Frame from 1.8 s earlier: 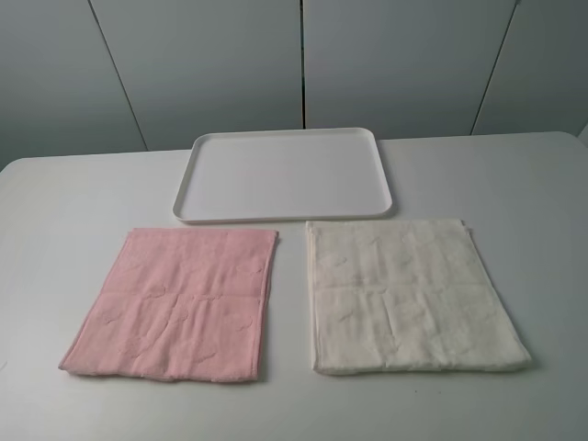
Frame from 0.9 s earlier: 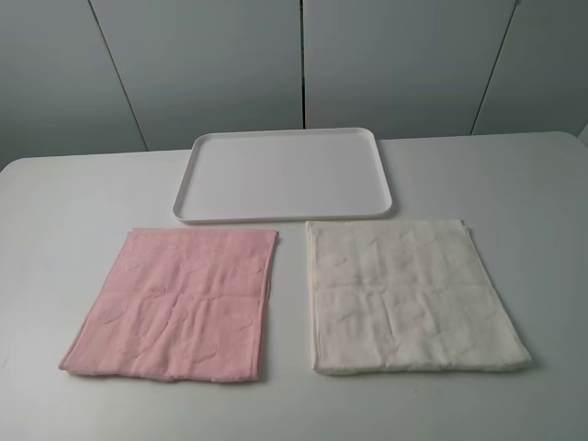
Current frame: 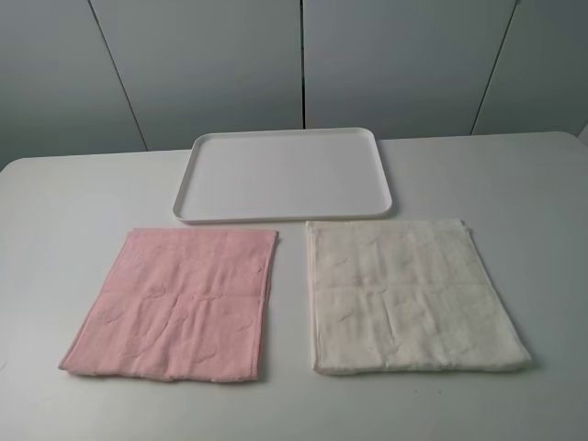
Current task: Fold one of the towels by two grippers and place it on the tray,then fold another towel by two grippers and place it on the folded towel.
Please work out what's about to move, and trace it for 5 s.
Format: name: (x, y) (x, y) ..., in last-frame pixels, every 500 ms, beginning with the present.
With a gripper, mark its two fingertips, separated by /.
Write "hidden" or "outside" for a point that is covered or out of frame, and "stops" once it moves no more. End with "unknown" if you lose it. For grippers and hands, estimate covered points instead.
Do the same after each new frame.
left gripper: outside outside outside outside outside (86, 242)/(66, 189) (106, 306)/(108, 252) (92, 337)/(100, 282) (79, 368)/(91, 311) (67, 395)/(84, 336) (63, 401)/(82, 342)
right gripper: outside outside outside outside (531, 239)/(574, 217) (446, 204)/(491, 153) (374, 285)/(388, 205) (331, 326)/(344, 250) (289, 367)/(300, 295) (252, 404)/(262, 334) (240, 423)/(251, 349)

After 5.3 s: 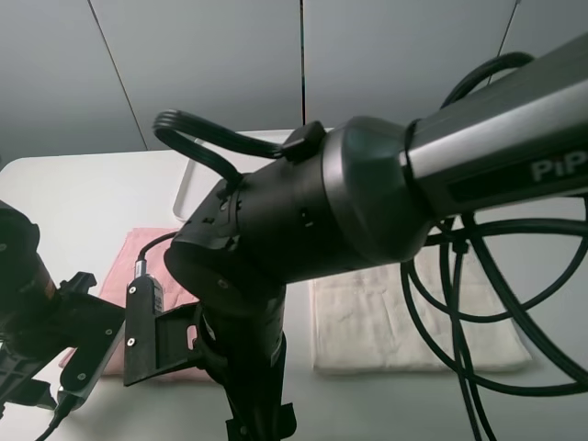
pink towel: (177, 302) (177, 302) (177, 302) (177, 303) (177, 305) (177, 305) (177, 305) (179, 305) (182, 301) (187, 292) (197, 267)
left gripper: (60, 405)/(80, 345) (60, 406)/(80, 345) (60, 406)/(80, 345) (60, 406)/(80, 345) (60, 406)/(80, 345) (61, 405)/(81, 345) (71, 387)/(80, 357) (83, 364)/(85, 354) (88, 348)/(89, 342) (92, 333)/(92, 327) (103, 296)/(103, 291)
right gripper: (232, 435)/(244, 358) (223, 435)/(236, 360) (230, 434)/(243, 360) (231, 420)/(242, 362) (237, 387)/(238, 377) (237, 383)/(238, 376) (237, 382)/(238, 376) (237, 382)/(238, 376) (241, 359)/(242, 352) (249, 319)/(251, 313) (270, 266)/(271, 260)

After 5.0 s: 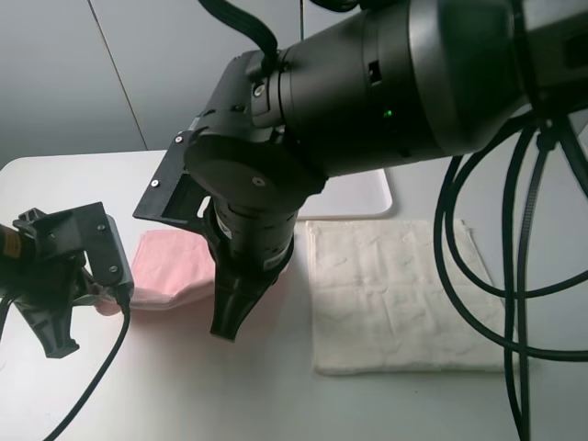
pink towel: (197, 267) (200, 261) (207, 250) (210, 250) (210, 248) (212, 251) (214, 255) (214, 255) (214, 255) (214, 255) (209, 257)
left gripper: (103, 300)/(103, 294) (110, 259)/(108, 254) (122, 244)/(120, 239) (136, 239)/(134, 235) (136, 232)/(135, 227) (138, 231)/(124, 229) (140, 234)/(109, 233) (134, 250)/(81, 249) (142, 249)/(90, 252) (147, 263)/(98, 266) (141, 266)/(90, 269)
right gripper: (269, 268)/(271, 262) (274, 241)/(276, 235) (275, 218)/(278, 213) (275, 221)/(278, 217) (275, 218)/(280, 214) (268, 226)/(300, 212) (261, 239)/(321, 212) (268, 253)/(327, 223) stops

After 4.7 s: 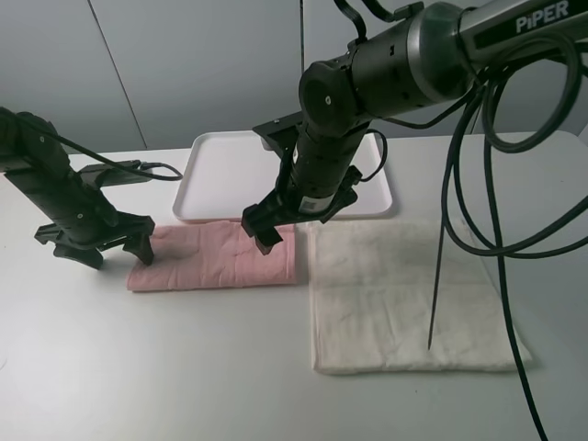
pink towel: (215, 255) (206, 258) (200, 261) (199, 262) (199, 262) (199, 262) (199, 262) (199, 262) (198, 262) (191, 262) (177, 262)
left gripper: (149, 265)/(100, 268) (137, 266)/(85, 269) (130, 272)/(77, 273) stops
right gripper: (266, 255)/(324, 223) (267, 255)/(324, 223) (251, 268)/(310, 238) (245, 258)/(302, 232) (249, 262)/(301, 237) (248, 267)/(299, 244) (246, 269)/(296, 246) (250, 267)/(286, 250) (257, 264)/(271, 255) (245, 251)/(254, 243) (214, 241)/(222, 236)

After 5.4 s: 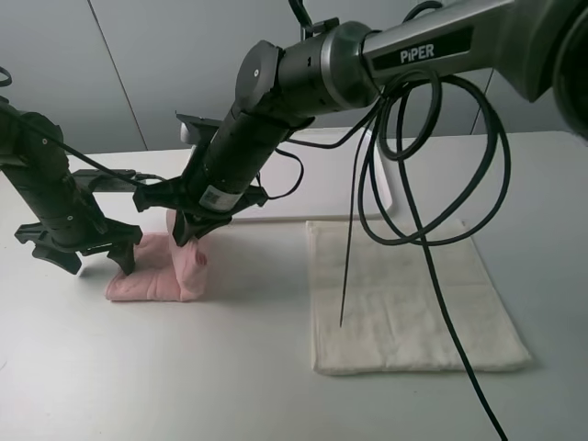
pink towel: (163, 265) (163, 267) (162, 266) (161, 266) (162, 270) (160, 270) (155, 266) (150, 261) (150, 260) (146, 260) (143, 261)
left gripper: (129, 274)/(75, 274) (129, 274)/(75, 274) (129, 274)/(75, 274) (130, 274)/(76, 274) (132, 280)/(78, 280) (125, 263)/(70, 262) (115, 247)/(58, 245) (105, 233)/(46, 230) stops
right gripper: (180, 245)/(187, 241) (163, 263)/(172, 258) (157, 248)/(165, 246) (154, 248)/(162, 246) (151, 252)/(159, 250) (151, 253)/(159, 251) (137, 243)/(154, 246) (121, 231)/(147, 241) (147, 236)/(173, 242) (149, 247)/(181, 252) (151, 258)/(189, 262)

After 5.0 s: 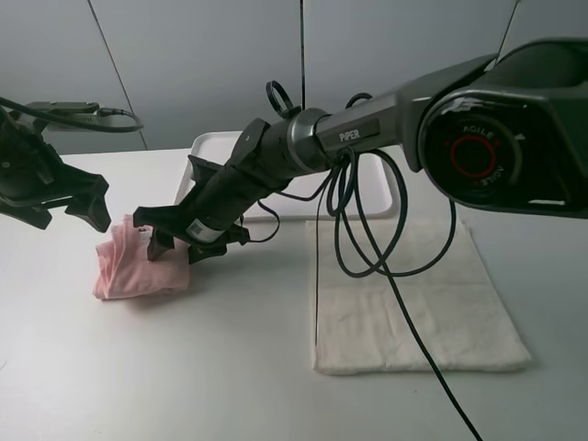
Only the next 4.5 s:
pink towel: (142, 261) (141, 264) (142, 233) (187, 195) (249, 172) (273, 166) (276, 164) stops
left gripper: (105, 232)/(45, 230) (105, 232)/(45, 230) (106, 233)/(46, 231) (107, 233)/(47, 232) (107, 234)/(47, 232) (107, 237)/(46, 235) (105, 240)/(45, 236) (102, 242)/(44, 236) (113, 251)/(58, 238) (166, 268)/(129, 261)
right gripper: (151, 259)/(189, 263) (163, 265)/(175, 258) (159, 228)/(167, 223) (200, 188)/(208, 184) (263, 168)/(271, 164) (287, 166)/(295, 162) (287, 164)/(312, 156) (293, 142)/(344, 126) (342, 149)/(398, 121) (419, 217)/(460, 203)

